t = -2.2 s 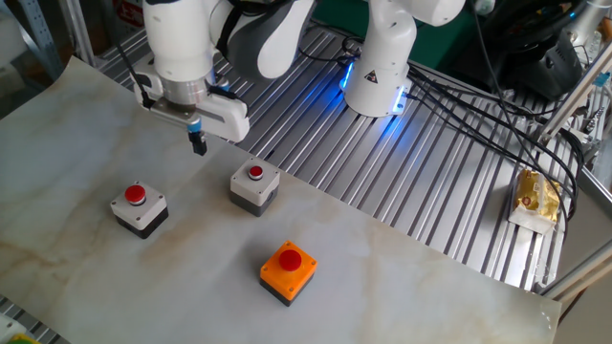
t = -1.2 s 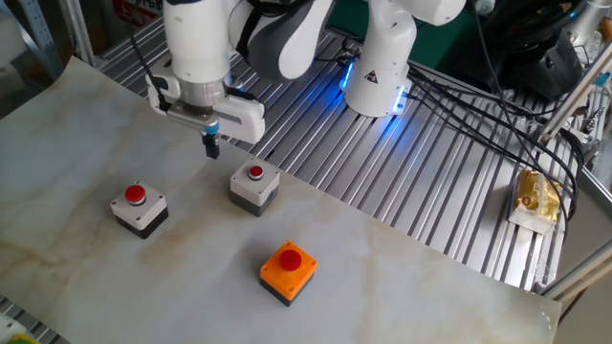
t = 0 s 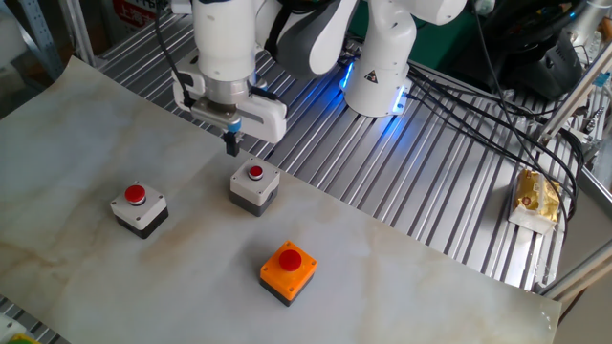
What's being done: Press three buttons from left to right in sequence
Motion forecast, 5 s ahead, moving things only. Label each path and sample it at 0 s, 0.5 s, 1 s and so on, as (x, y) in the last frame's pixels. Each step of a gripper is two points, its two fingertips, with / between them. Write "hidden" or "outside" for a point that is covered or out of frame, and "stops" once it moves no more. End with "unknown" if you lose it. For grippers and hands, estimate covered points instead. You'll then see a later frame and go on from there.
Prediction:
gripper: (234, 154)/(234, 154) (234, 154)/(234, 154) (234, 154)/(234, 154) (234, 154)/(234, 154) (217, 146)/(254, 161) (222, 143)/(258, 161) (225, 143)/(261, 162) (225, 146)/(261, 164) (221, 147)/(257, 165) (220, 151)/(256, 168) (220, 152)/(255, 170)

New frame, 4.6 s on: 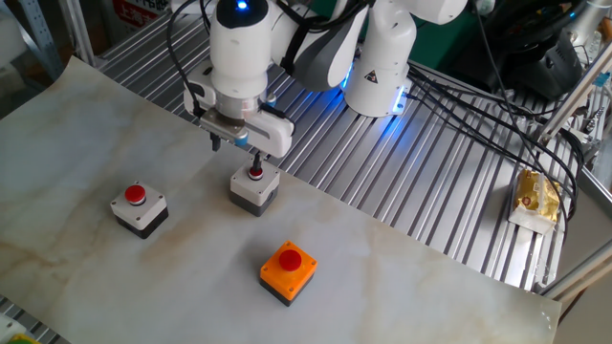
gripper: (220, 152)/(255, 169) (219, 152)/(255, 170) (219, 153)/(254, 170) (218, 155)/(254, 173) (217, 156)/(253, 174) (219, 144)/(254, 162) (224, 141)/(260, 159) (239, 141)/(274, 160) stops

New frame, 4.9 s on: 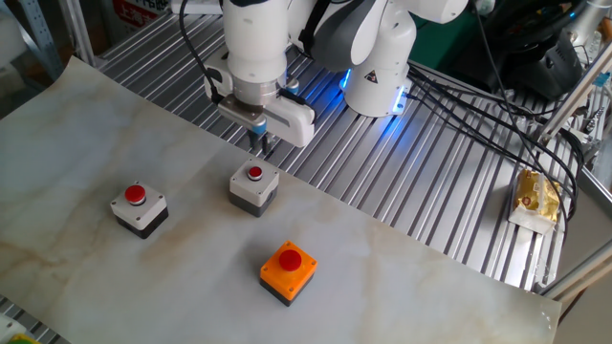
gripper: (242, 141)/(277, 160) (242, 141)/(277, 160) (272, 151)/(272, 151) (296, 159)/(296, 159) (299, 165)/(299, 165) (304, 172)/(304, 172) (306, 176)/(306, 176) (307, 179)/(307, 179) stops

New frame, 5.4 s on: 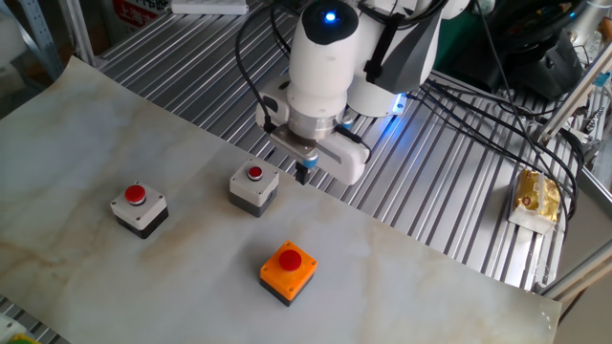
gripper: (303, 181)/(303, 181) (302, 181)/(302, 181) (302, 181)/(302, 181) (305, 181)/(305, 181) (307, 184)/(307, 184) (313, 187)/(313, 187) (311, 195)/(311, 195) (309, 205)/(309, 205) (309, 217)/(309, 217) (307, 224)/(307, 224) (301, 241)/(301, 241)

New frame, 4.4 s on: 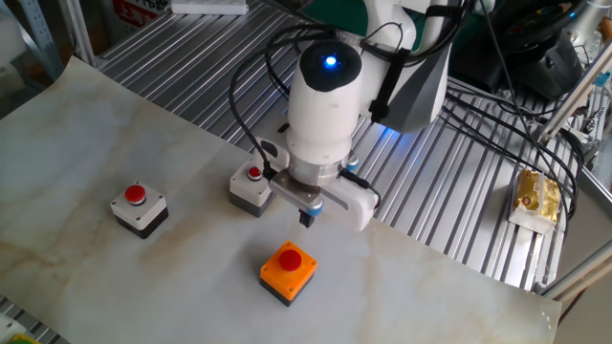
gripper: (307, 223)/(307, 223) (303, 235)/(303, 235) (299, 248)/(299, 248) (297, 254)/(297, 254) (293, 257)/(293, 257) (292, 259)/(292, 259) stops

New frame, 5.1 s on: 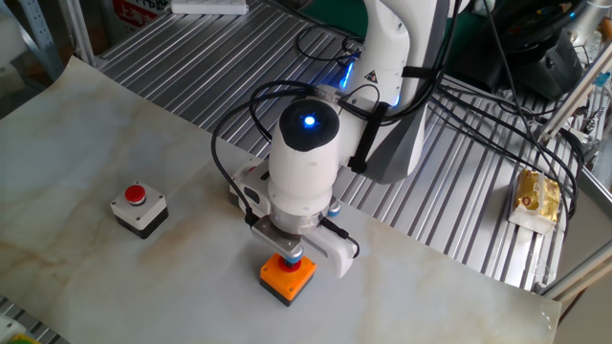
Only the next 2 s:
gripper: (290, 263)/(290, 263) (289, 268)/(289, 268) (290, 252)/(290, 252) (285, 233)/(285, 233) (270, 220)/(270, 220)

